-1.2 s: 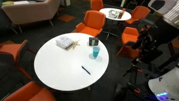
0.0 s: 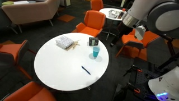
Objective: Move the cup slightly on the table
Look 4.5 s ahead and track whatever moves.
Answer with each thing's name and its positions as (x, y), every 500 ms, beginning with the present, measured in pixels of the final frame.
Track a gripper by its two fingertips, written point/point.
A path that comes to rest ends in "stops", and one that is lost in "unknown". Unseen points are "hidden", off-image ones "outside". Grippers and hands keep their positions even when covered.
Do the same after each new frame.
blue plastic cup: (96, 52) (96, 52) (96, 52) (96, 52) (95, 52) (91, 53) (87, 55) (82, 57) (82, 57) (80, 58)
gripper: (115, 41)/(111, 46) (106, 46)/(101, 51) (100, 48)/(96, 52) (97, 48)/(92, 51) (93, 52)/(89, 54) (89, 53)/(89, 53) (84, 54)/(84, 54) (80, 56)/(80, 56) (79, 56)/(79, 56) (79, 54)/(77, 57)

